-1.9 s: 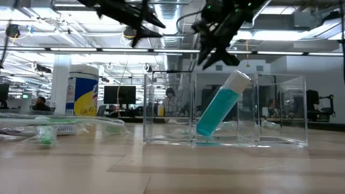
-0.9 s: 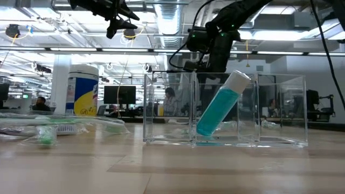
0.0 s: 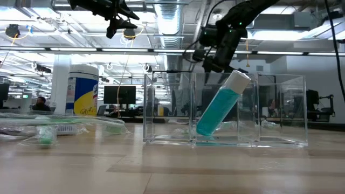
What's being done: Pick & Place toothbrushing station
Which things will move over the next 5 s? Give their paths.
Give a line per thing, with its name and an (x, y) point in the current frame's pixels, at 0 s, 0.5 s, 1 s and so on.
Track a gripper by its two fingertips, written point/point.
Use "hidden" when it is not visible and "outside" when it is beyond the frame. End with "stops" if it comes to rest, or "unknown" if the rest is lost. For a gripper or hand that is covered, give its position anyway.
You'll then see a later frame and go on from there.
teal mouthwash bottle with white cap: hidden hidden hidden hidden hidden hidden hidden (191, 122) (182, 119) (172, 86) (173, 61)
robot's left gripper: (137, 27)/(139, 20) (137, 27)/(139, 20) (137, 28)/(139, 21) (141, 33)/(142, 26) (141, 35)/(143, 28) (141, 35)/(143, 28) (138, 39)/(140, 32) (137, 40)/(139, 33) (136, 42)/(139, 36) (136, 44)/(139, 38) (165, 35)/(166, 26)
robot's right gripper: (204, 86)/(212, 90) (196, 84)/(208, 90) (195, 106)/(207, 111) (194, 109)/(208, 113) (193, 118)/(206, 122) (183, 114)/(195, 119) (185, 122)/(197, 128) (188, 123)/(189, 124) (177, 120)/(179, 121) (167, 87)/(168, 89) (165, 54)/(166, 56)

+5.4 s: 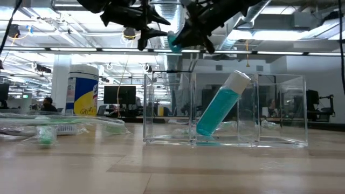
teal mouthwash bottle with white cap: (174, 41) (174, 37) (174, 34) (174, 34) (176, 30) (206, 39) (216, 46) (226, 53) (222, 58) (213, 69) (205, 76)
robot's left gripper: (170, 33)/(171, 25) (178, 31)/(180, 22) (178, 32)/(180, 24) (178, 31)/(179, 26) (180, 25)/(180, 20) (214, 30)/(214, 24) (231, 27)/(232, 19) (235, 42)/(236, 35) (231, 46)/(233, 39) (227, 53)/(227, 46) (227, 50)/(229, 29)
robot's right gripper: (174, 44)/(175, 46) (175, 38)/(176, 40) (176, 39)/(176, 40) (175, 35)/(176, 38) (198, 22)/(203, 34) (217, 21)/(221, 32) (223, 27)/(228, 36) (223, 25)/(227, 35) (223, 24)/(226, 34) (222, 22)/(225, 32) (219, 16)/(221, 27)

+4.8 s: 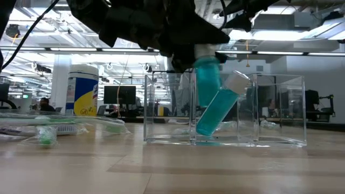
teal mouthwash bottle with white cap: (208, 76) (205, 76) (205, 76) (205, 76) (205, 76) (210, 85) (216, 95) (222, 104) stops
robot's left gripper: (224, 58)/(225, 39) (229, 26)/(232, 7) (203, 33)/(205, 24) (189, 24)/(189, 23) (205, 20)/(205, 20) (213, 28)/(213, 28) (228, 45)/(228, 45) outside outside (159, 35)/(163, 30) (156, 44)/(158, 39)
robot's right gripper: (220, 17)/(222, 27) (219, 16)/(221, 27) (218, 13)/(220, 25) (217, 10)/(219, 23) (217, 13)/(218, 21) (218, 14)/(218, 20) (218, 15)/(219, 21) (217, 12)/(218, 18) outside (220, 60)/(224, 63) (244, 94)/(250, 94)

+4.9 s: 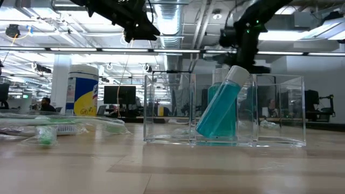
wrapped green toothbrush: (270, 124) (270, 124) (270, 124) (270, 124) (254, 93) (227, 41) (246, 41) (246, 38) (253, 58) (266, 80) (264, 86)
robot's left gripper: (157, 39)/(160, 34) (153, 55)/(154, 51) (154, 53)/(155, 49) (154, 53)/(155, 49) (153, 54)/(155, 50) (153, 55)/(155, 51) (152, 55)/(155, 50) (153, 54)/(156, 49) stops
robot's right gripper: (235, 90)/(240, 91) (249, 98)/(257, 99) (257, 115)/(271, 116) (261, 122)/(272, 123) (249, 118)/(250, 118) (224, 38)/(224, 38) (246, 40)/(246, 41) (243, 35)/(243, 35) (245, 55)/(246, 56) (255, 78)/(256, 79) (252, 69)/(256, 77)

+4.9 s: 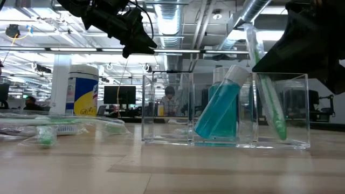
wrapped green toothbrush: (266, 84) (257, 92) stops
robot's left gripper: (154, 52)/(156, 47) (154, 52)/(156, 47) (155, 53)/(156, 47) (145, 74)/(148, 66) (154, 63)/(157, 56) (155, 59)/(156, 51) (153, 58)/(154, 50) (153, 57)/(153, 49) (152, 58)/(153, 50) (148, 63)/(148, 55) (150, 60)/(150, 52)
robot's right gripper: (254, 72)/(257, 78) (253, 41)/(262, 67) outside/(257, 1) (233, 21)/(240, 34) (210, 71)/(222, 83) (204, 95)/(219, 106) (214, 105)/(231, 115) (215, 108)/(230, 116) (205, 120)/(219, 129) (203, 127)/(204, 128) (179, 73)/(179, 73)

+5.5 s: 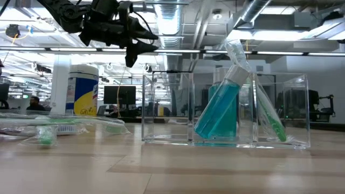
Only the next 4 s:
wrapped green toothbrush: hidden hidden (286, 13) (274, 51) (268, 73) (270, 74) (258, 81) stops
robot's left gripper: (158, 47)/(158, 38) (165, 37)/(166, 27) (167, 33)/(168, 22) (167, 32)/(168, 21) (167, 32)/(168, 21) (167, 32)/(168, 21) (167, 32)/(168, 21) (156, 59)/(159, 50) (82, 105)/(91, 101)
robot's right gripper: outside outside outside outside (258, 34)/(258, 34) (262, 19)/(263, 26) outside outside outside

